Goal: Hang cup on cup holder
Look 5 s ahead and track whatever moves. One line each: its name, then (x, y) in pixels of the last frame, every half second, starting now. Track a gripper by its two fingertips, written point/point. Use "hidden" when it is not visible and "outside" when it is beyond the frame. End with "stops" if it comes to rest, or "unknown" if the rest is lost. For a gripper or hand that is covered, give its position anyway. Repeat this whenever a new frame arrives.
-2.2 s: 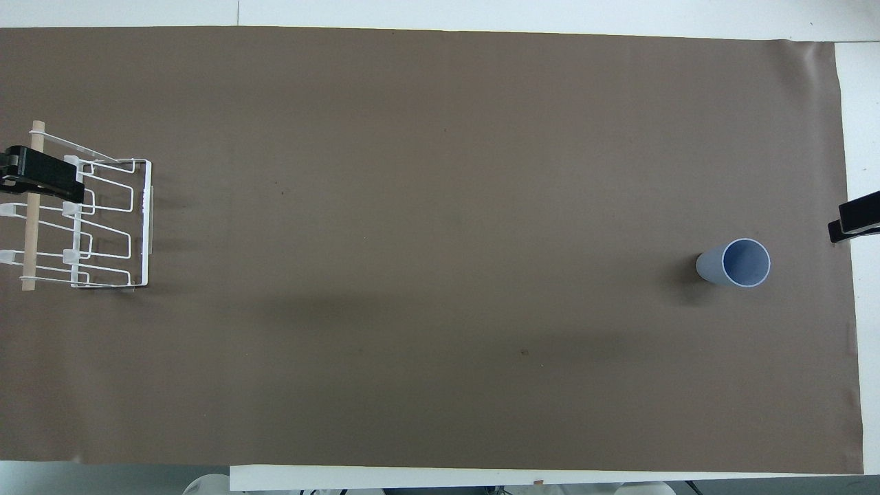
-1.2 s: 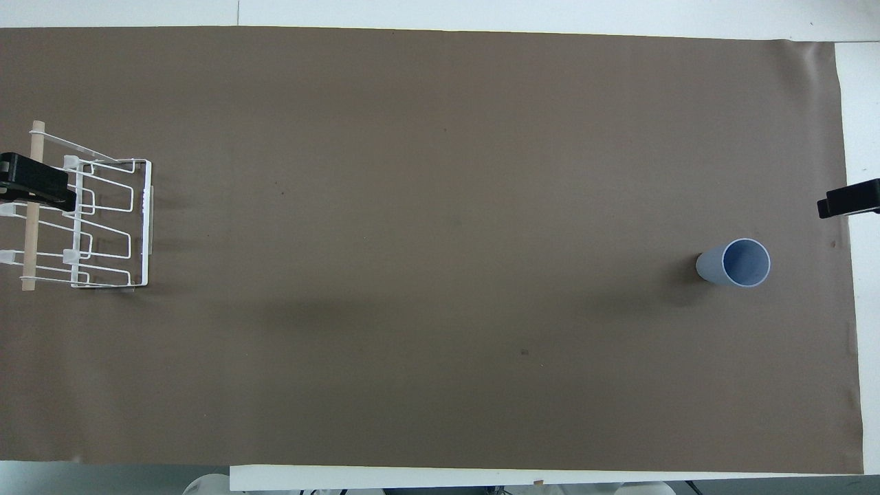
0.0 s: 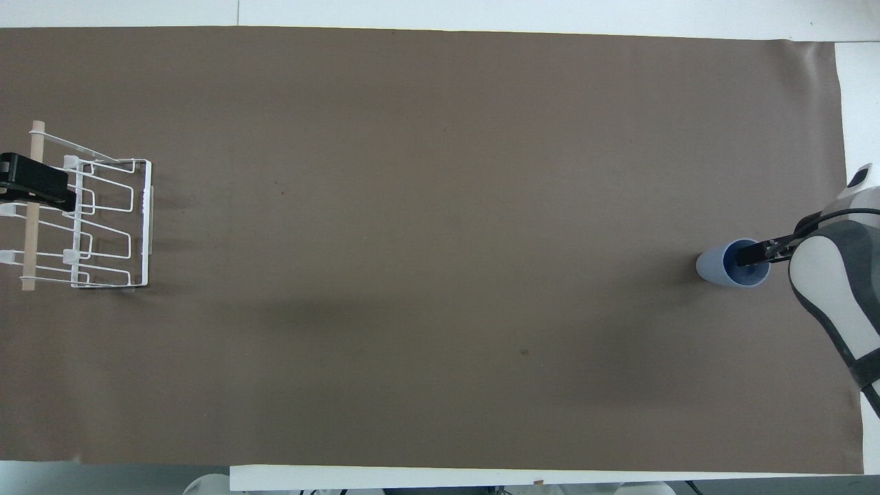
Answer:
light blue cup: (734, 263) (734, 263) (730, 263) (669, 265) (563, 263) (450, 259) (378, 271) (374, 272) (373, 277) (378, 274) (382, 273)
robot's left gripper: (65, 201)/outside (65, 201)/outside (64, 201)/outside (58, 201)/outside (81, 215)/(2, 232) (224, 185)/(183, 247) (291, 185)/(283, 267) (337, 224)/(328, 303) (361, 228)/(356, 301) (371, 237)/(368, 304) (383, 245)/(378, 302)
robot's right gripper: (790, 251)/(741, 259) (768, 260)/(742, 264) (751, 260)/(749, 261) (707, 250)/(705, 251) (592, 265)/(590, 266) (463, 265)/(462, 264) (413, 284)/(411, 283) (411, 284)/(410, 283) (407, 288)/(405, 287) (409, 286)/(407, 285) (415, 287)/(413, 285)

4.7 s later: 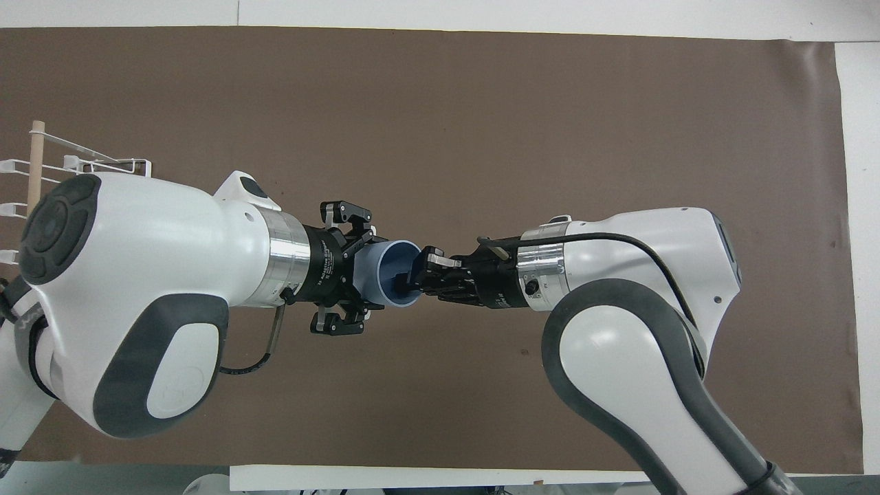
light blue cup: (381, 272) (383, 274) (390, 279) (368, 257) (273, 238) (137, 179) (62, 119) (48, 104) (44, 131) (47, 148) hidden
robot's left gripper: (379, 243)/(375, 301) (384, 245)/(379, 302) (388, 247)/(381, 303) (375, 228)/(368, 284) (281, 206)/(265, 258) (149, 170)/(109, 212) (80, 96)/(35, 134) (56, 85)/(22, 127) (54, 118)/(24, 159) (51, 132)/(23, 174) (53, 115)/(25, 171)
robot's right gripper: (412, 284)/(410, 283) (415, 287)/(413, 286) (420, 288)/(412, 282) (593, 259)/(554, 234) (786, 254)/(731, 240) outside/(843, 251) outside/(834, 249) outside/(839, 242) outside/(834, 249) stops

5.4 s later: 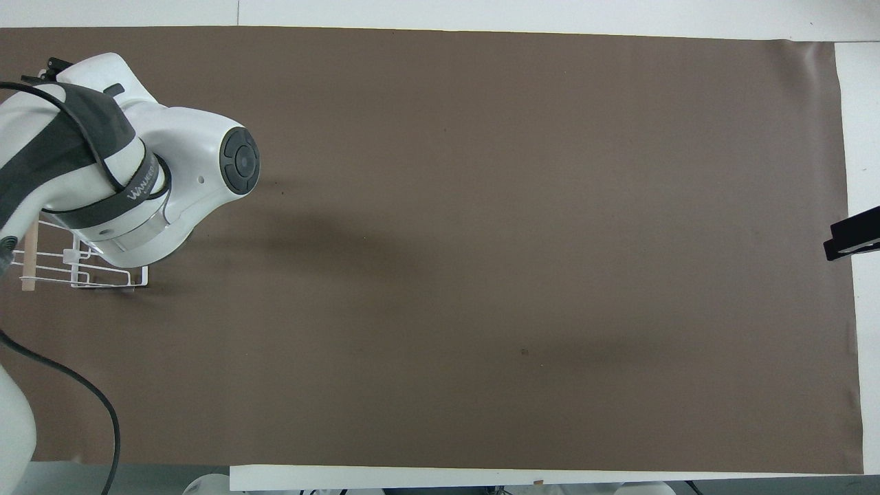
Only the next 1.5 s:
robot's left gripper: (22, 82)/(7, 149) (2, 77)/outside outside (42, 168)/outside

